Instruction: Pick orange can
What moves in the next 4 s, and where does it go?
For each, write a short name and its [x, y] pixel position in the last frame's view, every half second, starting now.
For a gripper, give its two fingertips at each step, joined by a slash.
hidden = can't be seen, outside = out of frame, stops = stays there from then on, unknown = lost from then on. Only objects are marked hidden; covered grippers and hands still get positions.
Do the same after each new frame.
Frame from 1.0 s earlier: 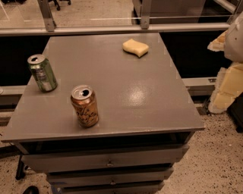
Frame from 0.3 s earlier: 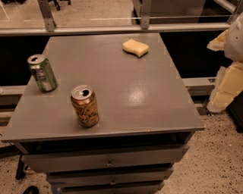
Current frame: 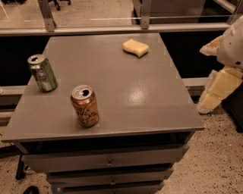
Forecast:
orange can: [85, 106] [85, 106] [85, 106] [85, 106] [85, 106] [85, 106] [85, 106] [80, 108] [77, 109]
robot gripper: [199, 110]/[201, 51] [161, 110]/[170, 58] [125, 115]/[139, 65] [103, 129]/[120, 76] [99, 131]/[115, 76] [84, 143]/[102, 86] [71, 150]/[88, 95] [66, 144]/[81, 98] [63, 128]/[74, 104]

